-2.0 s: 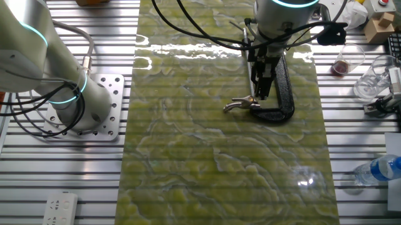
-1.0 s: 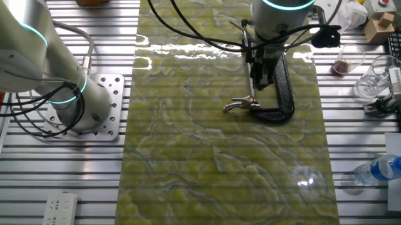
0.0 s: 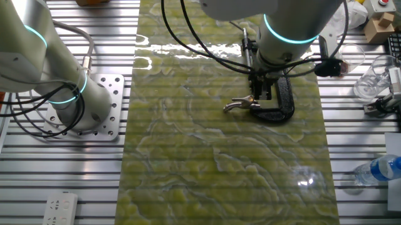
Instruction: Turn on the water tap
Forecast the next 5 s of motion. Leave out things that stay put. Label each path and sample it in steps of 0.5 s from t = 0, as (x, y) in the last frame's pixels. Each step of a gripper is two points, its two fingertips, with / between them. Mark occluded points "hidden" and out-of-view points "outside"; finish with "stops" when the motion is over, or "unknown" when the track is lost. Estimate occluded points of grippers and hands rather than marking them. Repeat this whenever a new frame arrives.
gripper: (254, 90)/(254, 90) (253, 91)/(253, 91) (253, 91)/(253, 91) (253, 91)/(253, 91) (252, 90)/(252, 90) (237, 90)/(237, 90) (237, 93)/(237, 93) (237, 98)/(237, 98) (240, 97)/(240, 97) (239, 99)/(239, 99) (237, 102)/(237, 102)

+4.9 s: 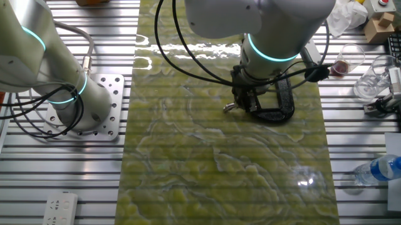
gripper: (237, 102)/(237, 102) (238, 104)/(238, 104) (240, 105)/(240, 105) (242, 105)/(242, 105) (245, 105)/(245, 105) (243, 108)/(243, 108) (237, 111)/(237, 111) (240, 113)/(240, 113) (243, 112)/(243, 112) stops

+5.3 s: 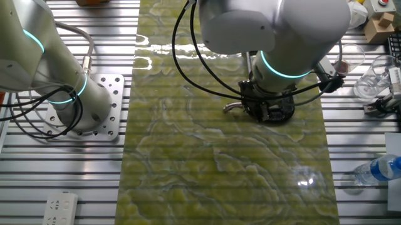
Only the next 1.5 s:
gripper: (247, 111)/(247, 111) (249, 110)/(249, 110) (248, 108)/(248, 108) (241, 91)/(241, 91)

